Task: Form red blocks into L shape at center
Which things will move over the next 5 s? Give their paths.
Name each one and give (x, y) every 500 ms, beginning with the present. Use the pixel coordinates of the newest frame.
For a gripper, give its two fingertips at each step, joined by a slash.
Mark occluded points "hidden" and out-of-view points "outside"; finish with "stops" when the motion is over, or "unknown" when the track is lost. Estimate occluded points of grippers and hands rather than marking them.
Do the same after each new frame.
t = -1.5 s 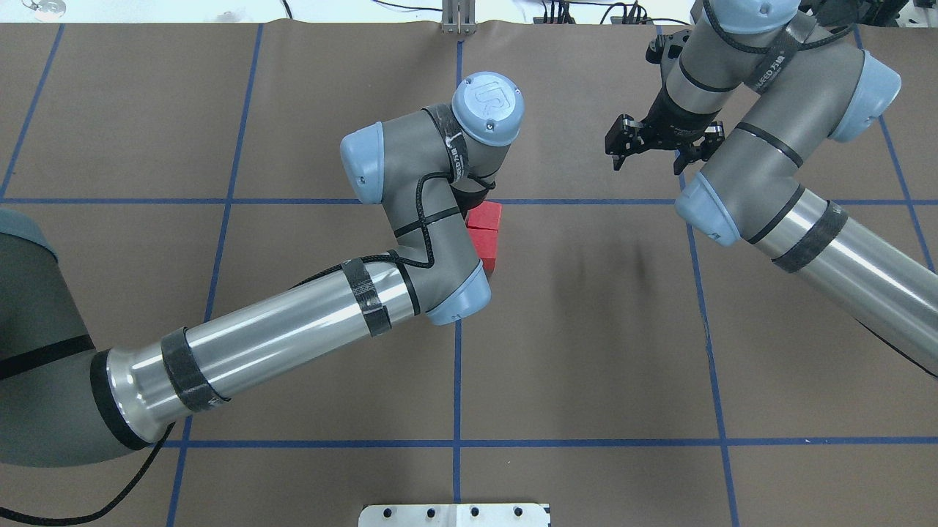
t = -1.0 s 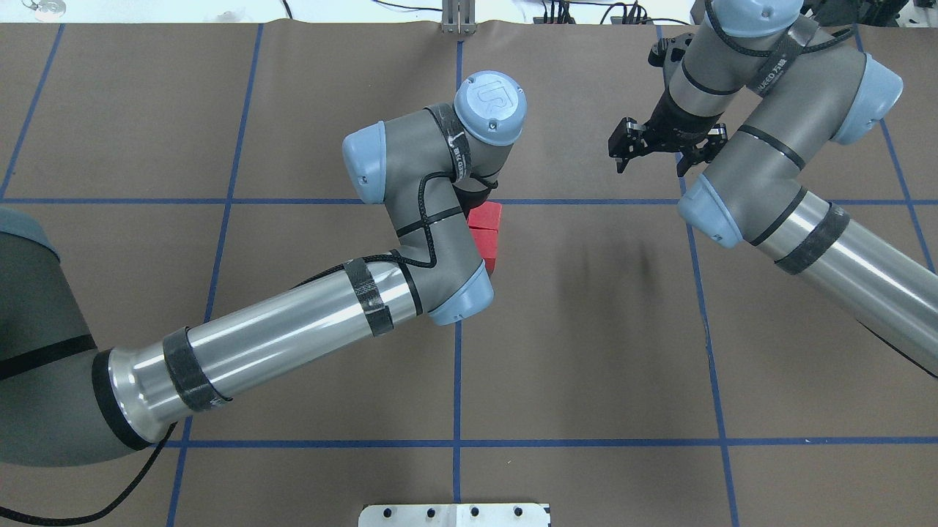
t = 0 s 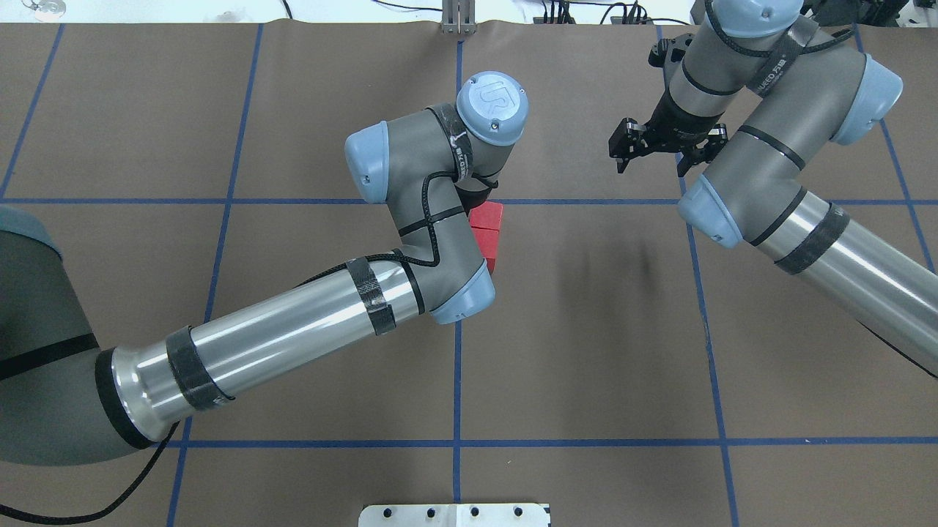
robot's left gripper: (448, 231)/(454, 204) (449, 231)/(454, 204) (448, 231)/(454, 204) (449, 231)/(455, 204) (450, 231)/(456, 202) (448, 238)/(458, 191) (446, 222)/(458, 174) (368, 195)/(399, 149) (196, 125)/(253, 99) (23, 93)/(93, 86) outside
robot's right gripper: (621, 169)/(676, 172) (622, 170)/(677, 173) (623, 171)/(678, 174) (623, 171)/(678, 174) (624, 171)/(679, 174) (623, 170)/(678, 173) (624, 164)/(679, 167) (643, 138)/(700, 141) (722, 109)/(779, 107) (834, 104)/(891, 99) (937, 133)/outside

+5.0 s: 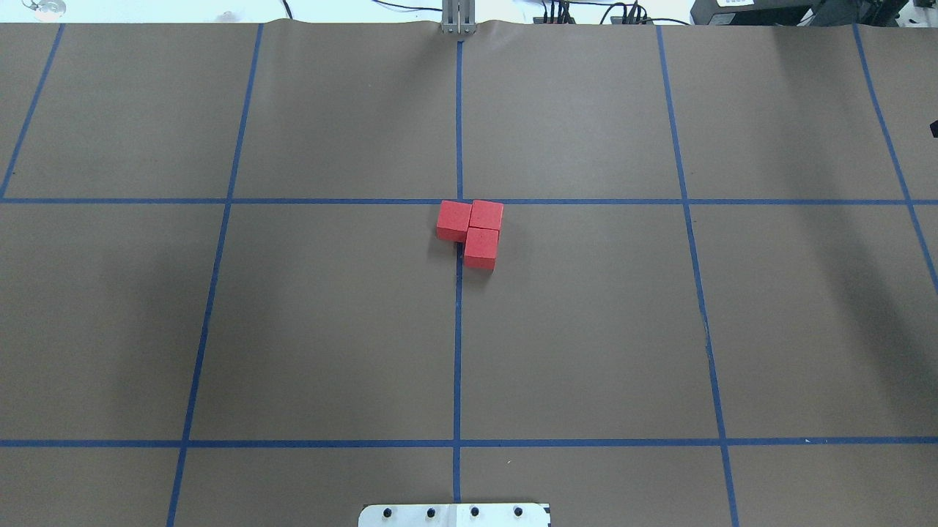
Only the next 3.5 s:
robot's right gripper: (933, 130)/outside outside outside outside outside stops

